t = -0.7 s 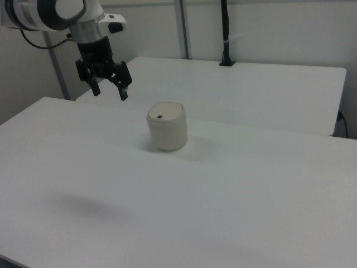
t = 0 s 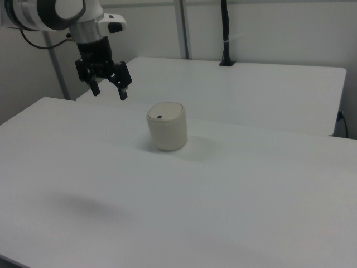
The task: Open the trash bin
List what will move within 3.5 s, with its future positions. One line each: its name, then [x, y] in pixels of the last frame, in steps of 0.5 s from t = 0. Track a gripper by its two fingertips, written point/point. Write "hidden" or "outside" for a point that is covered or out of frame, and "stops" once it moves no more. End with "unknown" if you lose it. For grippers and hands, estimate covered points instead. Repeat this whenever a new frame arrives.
small cream trash bin: [167, 126] [167, 126] [167, 126] [167, 126] [167, 126] [167, 126] [167, 124] [168, 118]
gripper: [124, 98]/[99, 95] [124, 99]/[99, 95] [133, 97]/[111, 97] [149, 90]/[149, 90] [160, 103]/[160, 103] [161, 116]/[161, 116] [162, 106]/[162, 106] [139, 93]/[136, 92]

